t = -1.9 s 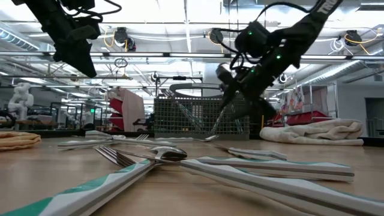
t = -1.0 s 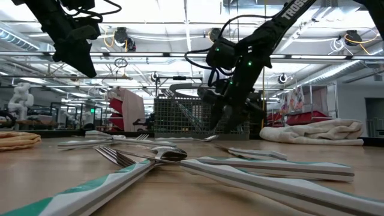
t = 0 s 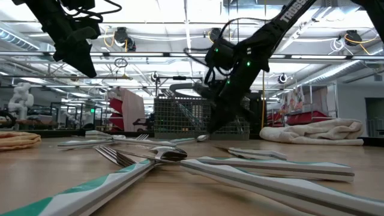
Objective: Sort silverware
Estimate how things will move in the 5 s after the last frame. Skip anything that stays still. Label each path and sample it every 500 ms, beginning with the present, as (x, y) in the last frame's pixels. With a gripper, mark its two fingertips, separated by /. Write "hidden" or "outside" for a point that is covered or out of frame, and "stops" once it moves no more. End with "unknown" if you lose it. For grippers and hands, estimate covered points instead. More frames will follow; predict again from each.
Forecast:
spoon with teal and white handle: (188, 140) (188, 140) (188, 140) (188, 140) (187, 141) (191, 116) (208, 78) (228, 81) (244, 87) (237, 103) (235, 110)
robot's right gripper: (207, 132)/(207, 132) (205, 120)/(214, 125) (202, 127)/(214, 132) (193, 132)/(204, 137) (197, 142)/(200, 144) (193, 115)/(193, 115) (235, 53)/(235, 53) (247, 60)/(247, 60) (247, 67)/(247, 67) (236, 78)/(240, 78) (213, 47)/(220, 52)

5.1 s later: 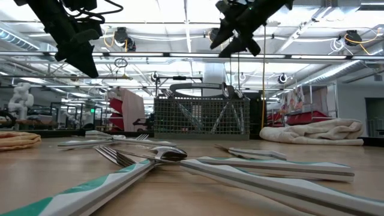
knife with teal and white handle: (254, 153) (254, 153) (254, 153) (257, 153) (262, 147) (230, 95) (214, 65) (215, 71) (221, 84) (221, 99) (217, 114)
robot's right gripper: (210, 48)/(217, 56) (233, 93)/(248, 101) (235, 121)/(255, 132) (246, 172)/(268, 176) (258, 171)/(258, 171) (221, 90)/(222, 90) (209, 56)/(209, 56) (210, 58)/(210, 58) (216, 74)/(216, 74) (218, 84)/(220, 85) (209, 82)/(215, 85)

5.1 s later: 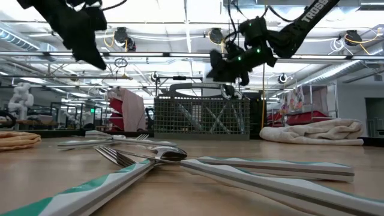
spoon with teal and white handle: (106, 136) (106, 136) (106, 136) (108, 136) (121, 138) (143, 124) (166, 78) (190, 57) (211, 63) (227, 68) (232, 72)
knife with teal and white handle: (122, 143) (122, 143) (122, 143) (124, 143) (138, 143) (153, 142) stops
fork with teal and white handle: (102, 142) (102, 142) (102, 142) (104, 142) (117, 141) (134, 141) stops
robot's left gripper: (105, 69)/(105, 67) (104, 69)/(98, 68) (109, 97)/(90, 97) (118, 127)/(99, 132) (124, 146)/(117, 149) (150, 123)/(149, 124) (168, 73)/(168, 74) (186, 59)/(186, 59) (210, 57)/(210, 58) (225, 62)/(225, 63) (232, 63)/(232, 63)
robot's right gripper: (206, 76)/(212, 79) (205, 39)/(209, 43) (209, 39)/(213, 43) (209, 41)/(214, 45) (210, 45)/(215, 49) (221, 25)/(225, 30) (232, 19)/(236, 25) (259, 16)/(263, 23) (262, 19)/(266, 26) (261, 15)/(264, 23) (261, 15)/(264, 23)

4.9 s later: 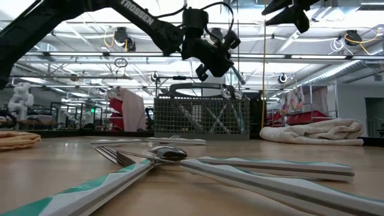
spoon with teal and white handle: (233, 70) (228, 82) (229, 86) (233, 95) (234, 104) (235, 108) stops
robot's left gripper: (233, 62)/(232, 63) (225, 74)/(224, 74) (229, 74)/(228, 74) (235, 76)/(235, 76) (234, 83)/(233, 84) (238, 78)/(233, 81) (203, 10)/(203, 16) (157, 46)/(158, 45) (148, 93)/(149, 92) (162, 108)/(162, 107) (159, 130)/(159, 131)
robot's right gripper: (261, 15)/(264, 23) (261, 15)/(264, 23) (261, 14)/(263, 21) (261, 12)/(263, 20) (261, 10)/(262, 18) (261, 7)/(262, 16) (263, 11)/(264, 20) (263, 12)/(264, 22) (262, 13)/(264, 23) (264, 17)/(265, 26) (267, 22)/(269, 30)

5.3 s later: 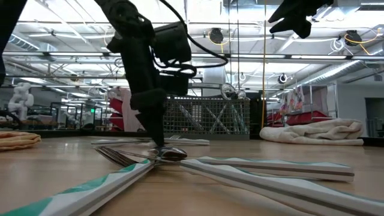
knife with teal and white handle: (158, 142) (162, 131) (179, 73) (191, 61) (202, 50) (206, 56) (209, 66) (212, 77) (212, 89) (210, 100) (208, 109)
robot's left gripper: (159, 149)/(159, 151) (158, 137)/(158, 137) (179, 77)/(179, 77) (175, 43)/(175, 43) (198, 48)/(197, 49) (211, 37)/(210, 38) (214, 54)/(213, 54) (213, 71)/(213, 71) (212, 83)/(211, 84) (215, 85)/(210, 87) (210, 49)/(207, 53)

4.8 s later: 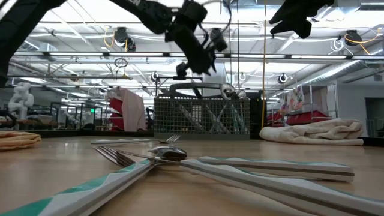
fork with teal and white handle: (134, 141) (134, 141) (134, 141) (134, 141) (134, 141) (134, 141) (134, 141) (134, 141) (134, 141) (143, 136) (170, 98)
robot's left gripper: (215, 70)/(211, 73) (183, 21)/(185, 24) (154, 59)/(157, 57) (146, 99)/(151, 98) (153, 117)/(157, 116) (152, 118)/(156, 117) (153, 116)/(157, 117) (147, 121)/(154, 119) (145, 138)/(154, 139) (145, 156)/(146, 156) (184, 95)/(185, 95)
robot's right gripper: (269, 24)/(270, 32) (266, 20)/(268, 29) (262, 17)/(264, 26) (263, 20)/(265, 29) (264, 20)/(265, 29) (264, 20)/(265, 29) (264, 20)/(265, 29) (264, 20)/(265, 29) (264, 20)/(265, 29) (264, 21)/(266, 30) (265, 23)/(267, 32)

